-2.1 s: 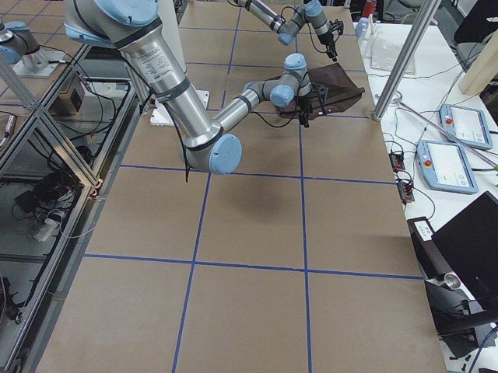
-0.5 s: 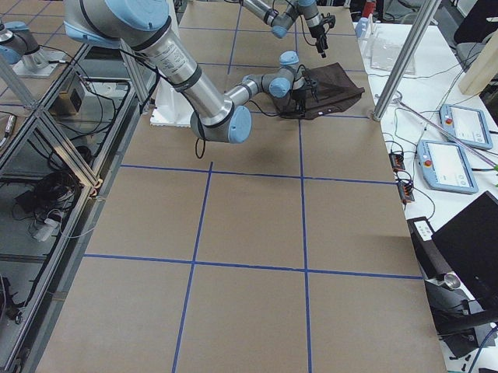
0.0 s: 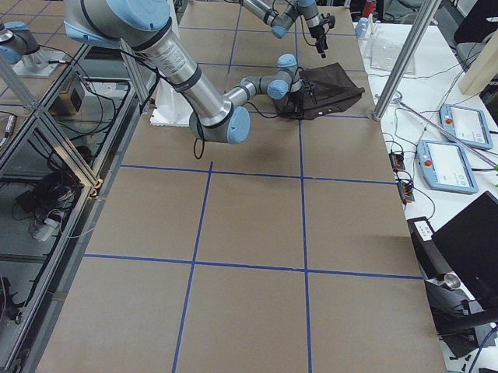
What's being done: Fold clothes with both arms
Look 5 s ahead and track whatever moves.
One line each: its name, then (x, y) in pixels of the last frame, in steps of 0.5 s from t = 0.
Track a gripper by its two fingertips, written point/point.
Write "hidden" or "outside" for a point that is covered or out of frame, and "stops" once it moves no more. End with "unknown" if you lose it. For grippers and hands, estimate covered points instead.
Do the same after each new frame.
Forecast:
dark brown shirt: (317, 92) (317, 93) (317, 94) (303, 106) (285, 117) (277, 122) stops
robot's right gripper: (302, 116)/(301, 120) (301, 117)/(301, 117) (301, 115)/(301, 115) (282, 123)/(282, 123) (247, 131)/(247, 131) (241, 132)/(240, 133) (240, 115)/(241, 123) (233, 113)/(235, 122) (228, 118)/(230, 124) (230, 121)/(230, 122) (230, 126)/(230, 126)

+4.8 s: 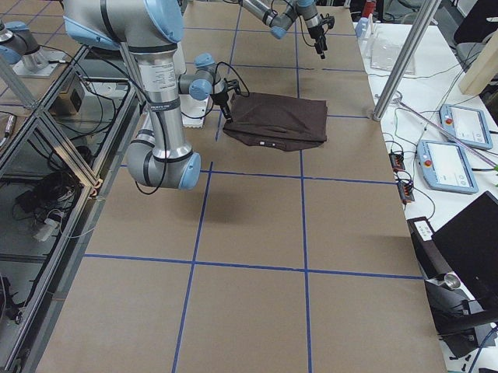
robot's left gripper: (326, 52)/(323, 60) (325, 52)/(323, 60) (325, 52)/(323, 60) (325, 53)/(323, 61) (325, 53)/(322, 61) (325, 53)/(322, 61) (325, 53)/(322, 61) (325, 53)/(322, 61) (324, 54)/(322, 61) (324, 54)/(321, 62) (297, 63)/(296, 67)
robot's right gripper: (231, 123)/(231, 123) (229, 132)/(229, 132) (223, 135)/(223, 135) (225, 125)/(225, 133) (237, 117)/(240, 131) (239, 124)/(240, 131) (240, 127)/(240, 130) (241, 130)/(241, 130) (236, 140)/(236, 140) (237, 129)/(236, 138) (242, 110)/(241, 126)

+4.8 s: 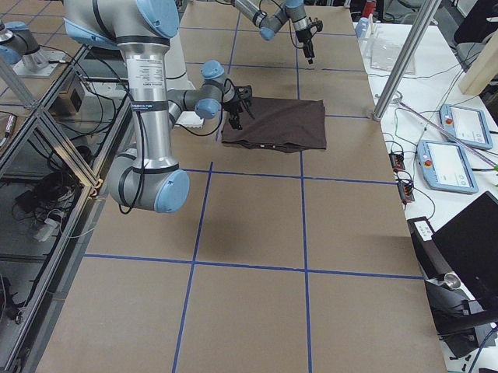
robot's left gripper: (314, 59)/(312, 65) (272, 71)/(272, 74) (249, 87)/(251, 88) (241, 92)/(243, 92) (239, 94)/(240, 96) (238, 96)/(240, 97) (235, 97)/(237, 98) stops
robot's right gripper: (241, 115)/(240, 130) (243, 107)/(242, 124) (244, 105)/(242, 122) (244, 105)/(242, 122) (244, 105)/(243, 122) (244, 105)/(243, 122) (245, 105)/(243, 122) (245, 105)/(243, 122) (245, 107)/(242, 123) (243, 113)/(234, 124) (237, 118)/(228, 128)

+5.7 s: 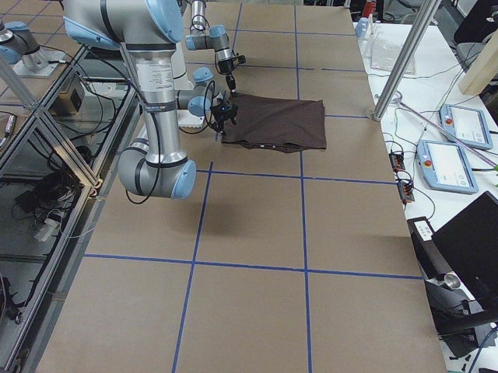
dark brown shirt: (275, 124) (275, 124) (275, 124) (275, 124) (276, 123) (276, 123) (271, 118) (265, 113) (261, 109) (260, 110) (265, 111)
robot's left gripper: (235, 98)/(235, 98) (235, 98)/(235, 98) (235, 98)/(235, 98) (235, 98)/(235, 98) (235, 98)/(235, 98) (235, 98)/(235, 98) (235, 97)/(235, 98) (230, 77)/(230, 77) (224, 62)/(224, 62) (238, 68)/(238, 68) (259, 69)/(259, 69)
robot's right gripper: (234, 125)/(225, 135) (234, 127)/(225, 136) (234, 128)/(224, 137) (234, 129)/(224, 139) (234, 130)/(226, 138) (234, 131)/(232, 133) (234, 130)/(234, 131) (233, 114)/(232, 114) (222, 98)/(221, 99) (243, 97)/(242, 97) (265, 99)/(264, 100)

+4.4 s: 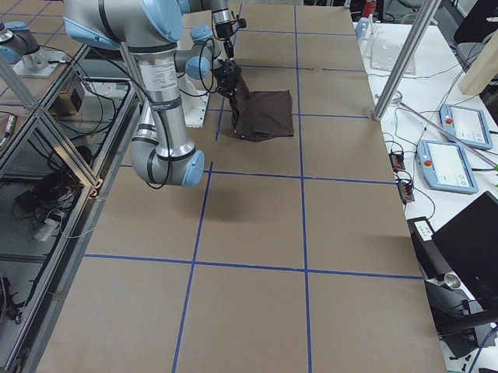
dark brown shirt: (259, 110) (264, 111) (268, 111) (270, 111) stops
robot's left gripper: (233, 67)/(233, 67) (254, 70)/(254, 70) (274, 71)/(274, 71) (287, 81)/(288, 82) (289, 88)/(290, 88) (289, 89)/(289, 90) (288, 76)/(288, 81) (288, 72)/(288, 78) stops
robot's right gripper: (235, 97)/(235, 97) (261, 98)/(260, 98) (273, 106)/(272, 106) (278, 113)/(278, 113) (283, 116)/(283, 117) (286, 118)/(284, 120) (285, 105)/(278, 116) (272, 103)/(269, 116) (270, 109)/(269, 120) (281, 115)/(281, 126) (306, 122)/(305, 132)

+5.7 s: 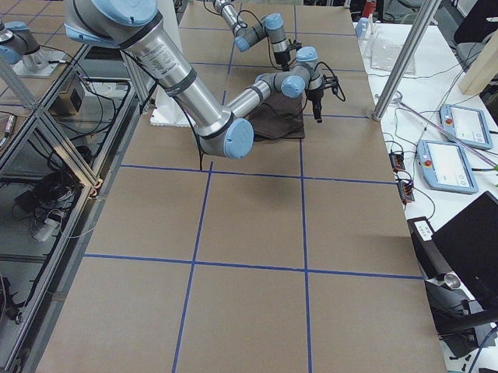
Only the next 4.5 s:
robot's left gripper: (288, 80)/(289, 87) (292, 87)/(295, 94) (295, 86)/(297, 95) (302, 76)/(302, 87) (307, 55)/(304, 64) (294, 19)/(289, 28) outside/(278, 3) outside outside outside
robot's right gripper: (319, 110)/(319, 123) (317, 112)/(318, 125) (316, 114)/(317, 127) (316, 116)/(316, 129) (314, 123)/(316, 137) (299, 154)/(306, 171) (269, 205)/(274, 228) (231, 240)/(228, 266) (225, 243)/(220, 271) (223, 244)/(218, 272)

